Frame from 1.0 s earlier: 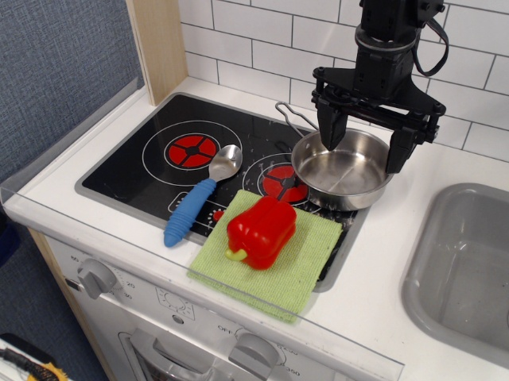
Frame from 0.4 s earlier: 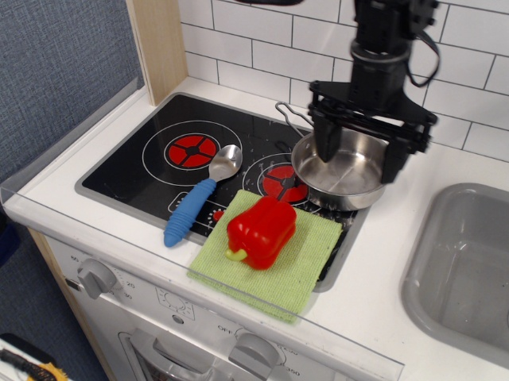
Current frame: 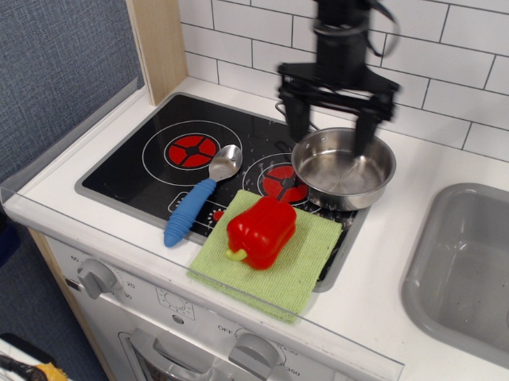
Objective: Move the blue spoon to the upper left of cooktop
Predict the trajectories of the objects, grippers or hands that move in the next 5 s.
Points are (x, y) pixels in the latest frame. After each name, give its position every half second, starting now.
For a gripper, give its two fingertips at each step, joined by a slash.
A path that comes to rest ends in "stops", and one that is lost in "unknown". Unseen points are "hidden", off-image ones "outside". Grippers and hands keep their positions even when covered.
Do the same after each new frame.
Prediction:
blue-handled spoon: (202, 196) (202, 196) (202, 196) (202, 196) (202, 196) (199, 190) (188, 161) (187, 108) (188, 102) (190, 108) (192, 112)
black robot gripper: (298, 141)/(360, 155) (216, 138)/(273, 154) (159, 177)/(216, 192) (161, 186)/(214, 200) (173, 193)/(221, 206) (186, 186)/(211, 193) (177, 158)/(203, 164) (177, 105)/(201, 109) (180, 98)/(202, 102) (178, 107)/(208, 113) (176, 105)/(216, 113)

